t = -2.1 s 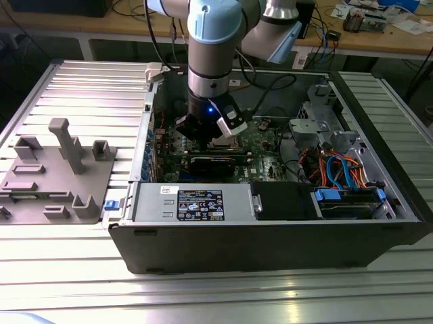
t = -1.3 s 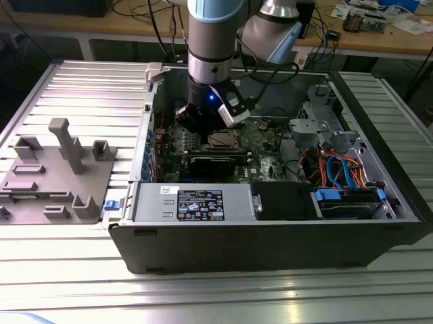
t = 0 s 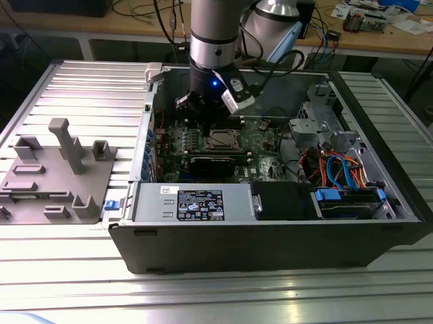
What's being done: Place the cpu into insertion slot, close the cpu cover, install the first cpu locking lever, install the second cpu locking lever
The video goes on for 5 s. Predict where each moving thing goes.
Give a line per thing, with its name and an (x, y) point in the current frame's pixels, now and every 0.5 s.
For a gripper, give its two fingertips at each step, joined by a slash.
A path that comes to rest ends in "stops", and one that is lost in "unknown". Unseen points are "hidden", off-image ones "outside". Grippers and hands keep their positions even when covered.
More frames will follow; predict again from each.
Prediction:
gripper: (206, 133)/(205, 133) (211, 134)/(210, 134) (218, 135)/(218, 135) (218, 137)/(218, 137) (217, 138)/(217, 138) (214, 140)/(214, 140) (209, 144)/(209, 144) (206, 147)/(205, 147) stops

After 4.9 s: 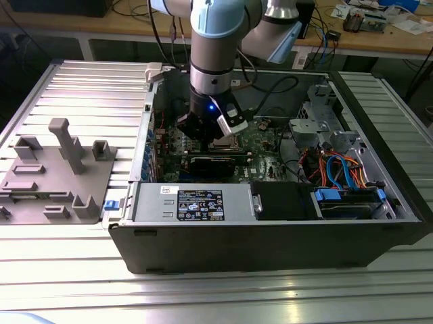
gripper: (204, 148)/(204, 148) (204, 147)/(204, 147) (204, 147)/(204, 147) (205, 142)/(204, 142) (208, 135)/(208, 135) (210, 129)/(210, 129) (211, 129)/(211, 129) (212, 134)/(211, 134) (212, 131)/(211, 131) (212, 131)/(212, 131) (215, 134)/(215, 134)

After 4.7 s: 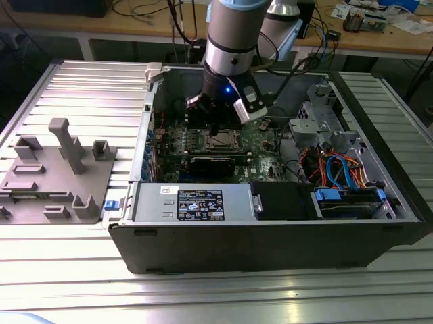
gripper: (213, 132)/(213, 132) (215, 136)/(215, 136) (215, 139)/(215, 139) (214, 140)/(214, 140) (212, 142)/(211, 142) (210, 145)/(210, 145) (208, 146)/(208, 146) (207, 146)/(207, 146) stops

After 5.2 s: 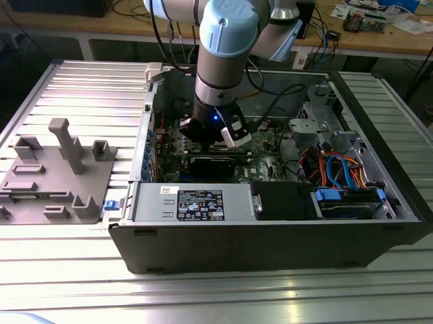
gripper: (205, 148)/(205, 148) (205, 148)/(205, 148) (204, 147)/(203, 147) (203, 146)/(203, 146) (203, 146)/(203, 146) (205, 144)/(204, 144) (209, 143)/(209, 143) (217, 143)/(217, 143) (219, 142)/(219, 142) (223, 139)/(222, 139) (224, 133)/(224, 133)

